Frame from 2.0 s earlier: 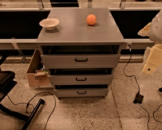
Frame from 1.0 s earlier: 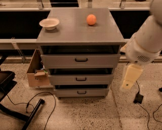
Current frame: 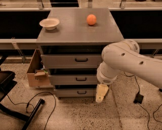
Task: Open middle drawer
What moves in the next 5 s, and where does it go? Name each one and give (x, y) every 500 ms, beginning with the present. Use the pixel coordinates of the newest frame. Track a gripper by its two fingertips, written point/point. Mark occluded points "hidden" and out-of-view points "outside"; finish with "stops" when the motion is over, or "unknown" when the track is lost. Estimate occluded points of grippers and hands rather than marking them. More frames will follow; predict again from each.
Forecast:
robot gripper: (98, 102)/(97, 93) (97, 102)/(96, 93) (95, 101)/(94, 93) (97, 97)/(96, 89) (99, 91)/(98, 85) (98, 91)/(97, 85) (97, 92)/(97, 86) (96, 91)/(95, 84) (94, 90)/(94, 83) (94, 88)/(94, 83) (95, 86)/(95, 84)

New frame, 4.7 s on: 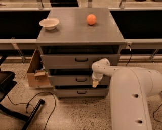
grey drawer with black handle: (81, 77) (81, 80) (81, 82) (81, 82) (81, 81) (81, 80) (81, 80) (81, 81) (81, 84) (82, 86) (82, 86)
robot gripper: (94, 87)/(94, 83) (96, 86)/(95, 84) (96, 86)/(96, 84) (96, 87)/(96, 84) (95, 90)/(96, 84) (95, 92)/(95, 84) (94, 94)/(95, 86) (94, 96)/(94, 88) (94, 94)/(94, 91) (95, 95)/(95, 93) (95, 95)/(95, 93)

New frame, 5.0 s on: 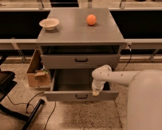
grey drawer with black handle: (82, 86) (82, 88) (82, 89) (82, 90) (82, 92) (82, 93) (82, 95) (82, 96) (82, 97) stops
robot gripper: (95, 95)/(95, 93) (96, 98)/(95, 96) (96, 101)/(96, 99) (97, 103)/(97, 101) (98, 107)/(97, 105) (98, 110)/(98, 108) (99, 113)/(99, 111) (99, 115)/(99, 113) (100, 117)/(99, 115) (99, 119)/(99, 116) (99, 126)/(99, 115)

